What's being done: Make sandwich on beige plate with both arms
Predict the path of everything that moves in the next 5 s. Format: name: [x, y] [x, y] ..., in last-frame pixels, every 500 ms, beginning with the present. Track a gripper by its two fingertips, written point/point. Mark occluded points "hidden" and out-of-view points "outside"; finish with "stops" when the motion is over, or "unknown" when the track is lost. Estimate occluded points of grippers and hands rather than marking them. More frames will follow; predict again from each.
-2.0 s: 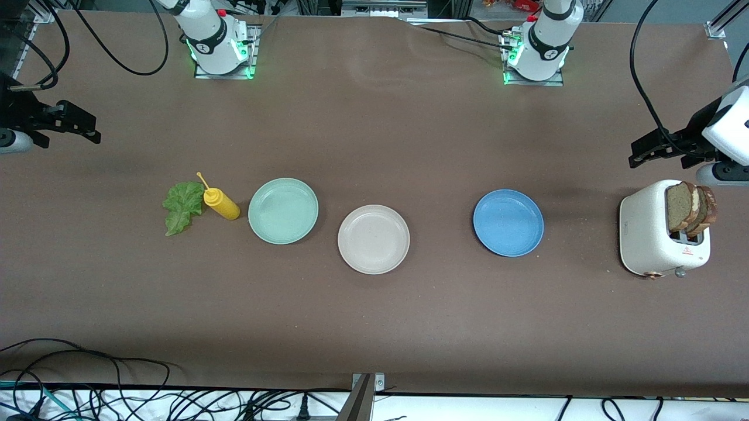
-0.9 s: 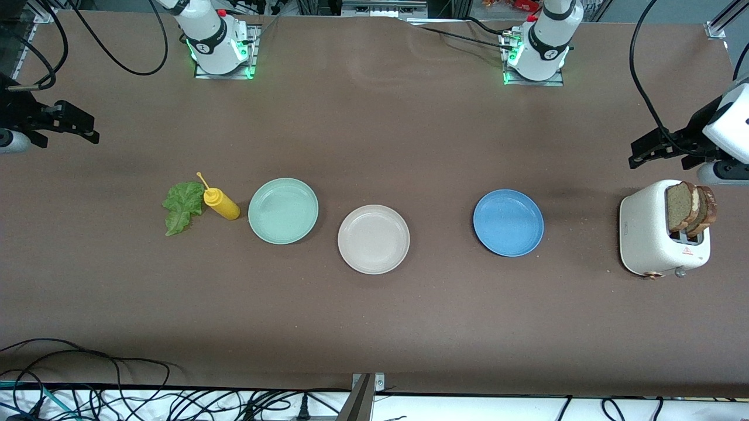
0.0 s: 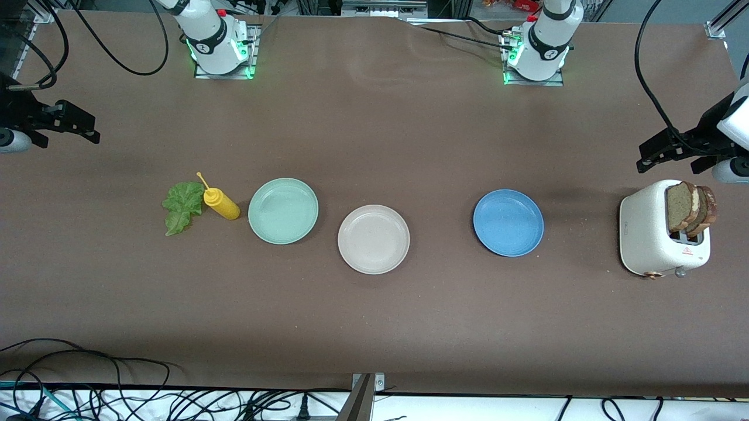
robot's left gripper: [640, 168]/[690, 169] [641, 168]/[691, 169] [641, 168]/[691, 169] [641, 168]/[691, 169] [642, 169]/[692, 169] [642, 169]/[692, 169] [642, 169]/[692, 170] [641, 169]/[691, 170] [640, 170]/[690, 171] [637, 179]/[684, 179] [661, 196]/[705, 194]

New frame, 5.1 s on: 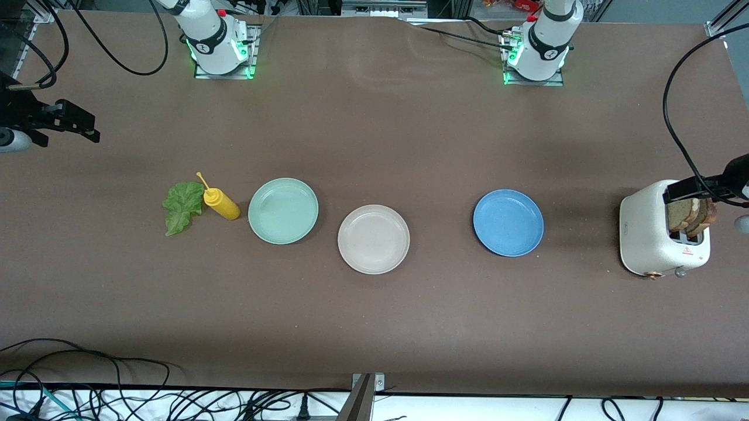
bread slice: [676, 209] [676, 209] [676, 209] [676, 209] [676, 209] [676, 209] [677, 209] [683, 208] [689, 204] [636, 199] [573, 191]
robot's left gripper: [666, 199]/[711, 198] [682, 213]/[727, 213] [680, 212]/[721, 213] [670, 210]/[709, 211] [664, 202]/[703, 205] [667, 201]/[694, 203] [680, 201]/[685, 202] [695, 202]/[699, 203] [705, 194]/[709, 195] [646, 191]/[649, 192] [583, 182]/[587, 183]

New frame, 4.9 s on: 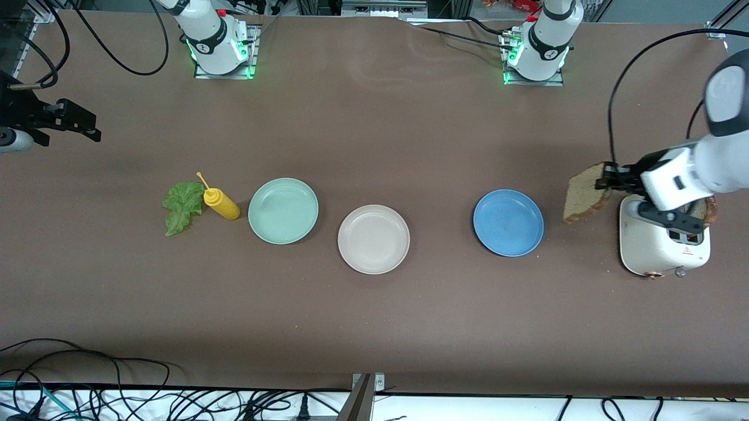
bread slice: [588, 192] [515, 185] [454, 182] [404, 201] [386, 212] [370, 222] [367, 224] [365, 226] [369, 229] stops
robot's left gripper: [596, 184]/[599, 185] [521, 175]/[524, 176] [461, 175]/[463, 176] [408, 200]/[411, 200] [384, 216]/[386, 217] [378, 218]/[380, 218] [374, 221]/[376, 221] [373, 223]/[379, 223] [373, 227]/[394, 227] [384, 235]/[406, 235] [413, 236]/[439, 239]
robot's right gripper: [49, 141]/[97, 138] [49, 141]/[96, 137] [49, 142]/[97, 138] [51, 143]/[98, 140] [55, 144]/[101, 140] [55, 144]/[101, 140] [55, 144]/[101, 140] [55, 144]/[101, 140] [55, 144]/[101, 140] [59, 146]/[105, 142] [77, 170]/[119, 168]

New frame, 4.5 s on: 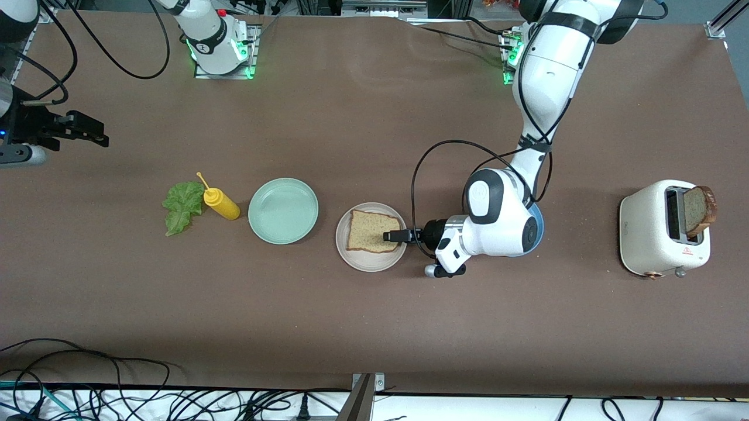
green lettuce leaf: [183, 206] [183, 206] [183, 206] [183, 206] [183, 206] [183, 202] [178, 205] [180, 206] [196, 204] [212, 201] [257, 208]
robot's left gripper: [384, 236]/[406, 236] [414, 236]/[440, 239] [467, 241]/[495, 244] [525, 236]/[561, 241] [582, 234]/[621, 235] [606, 212]/[649, 212] [623, 193]/[667, 192] [620, 177]/[666, 177] [613, 168]/[658, 169] [615, 172]/[659, 173] [613, 178]/[657, 178]
robot's right gripper: [59, 146]/[105, 143] [78, 171]/[120, 169] [121, 192]/[156, 190] [150, 201]/[181, 200] [161, 201]/[190, 200] [173, 201]/[188, 201] [176, 202]/[180, 202] [159, 205]/[161, 205] [132, 200]/[134, 200] [182, 197]/[183, 197] [273, 197]/[274, 198]

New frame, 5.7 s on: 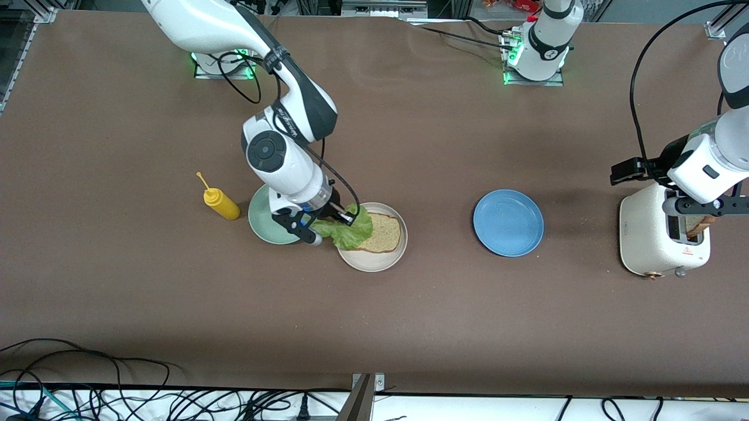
green lettuce leaf: [345, 228] [367, 228] [374, 240] stops
robot's left gripper: [613, 180]/[657, 179] [613, 180]/[657, 180] [613, 180]/[657, 180] [613, 180]/[657, 180] [613, 180]/[657, 180] [612, 181]/[656, 180] [613, 181]/[656, 181] [620, 182]/[664, 181] [642, 184]/[687, 183] [681, 189]/[727, 190] [697, 194]/[741, 197]
robot's right gripper: [345, 222]/[346, 223] [367, 219]/[369, 220] [361, 220]/[377, 230] [343, 216]/[365, 230] [274, 210]/[306, 220] [196, 200]/[232, 199] [115, 186]/[149, 174] [115, 190]/[140, 170] [141, 199]/[157, 173] [168, 206]/[177, 178] [196, 217]/[202, 189]

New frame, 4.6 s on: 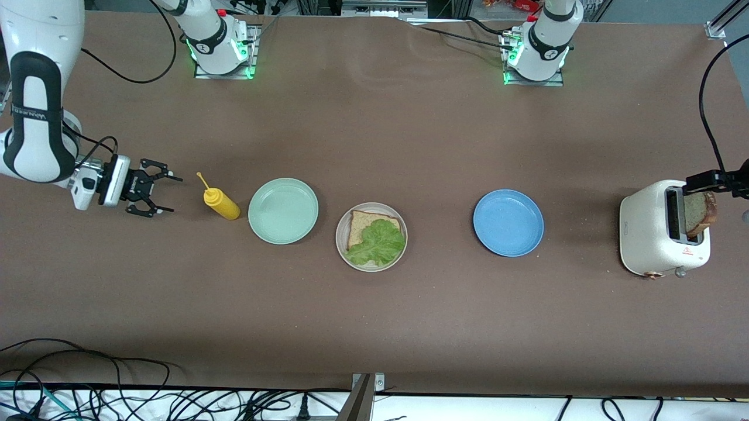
bread slice: [695, 212] [695, 212] [695, 212] [695, 212] [695, 212] [695, 212] [700, 212] [718, 214] [723, 214] [705, 209] [678, 205]
yellow mustard bottle: [220, 201] [220, 201] [220, 203] [221, 204] [220, 207] [215, 214] [237, 214] [254, 208] [269, 203] [276, 203] [268, 205]
robot's left gripper: [686, 190]/[732, 192] [696, 196]/[740, 199] [698, 199]/[741, 202] [689, 204]/[731, 207] [685, 207]/[708, 209] [695, 209]/[700, 210] [701, 211]/[706, 212] [730, 208]/[734, 209] [739, 207]/[744, 208] [718, 201]/[722, 203] [691, 199]/[694, 201]
robot's right gripper: [174, 209]/[182, 182] [202, 218]/[208, 190] [217, 220]/[222, 193] [222, 215]/[225, 202] [224, 211]/[225, 209] [212, 220]/[213, 217] [230, 218]/[231, 217] [250, 210]/[250, 209] [275, 206]/[275, 205] [278, 204]/[279, 203] [270, 207]/[271, 206]

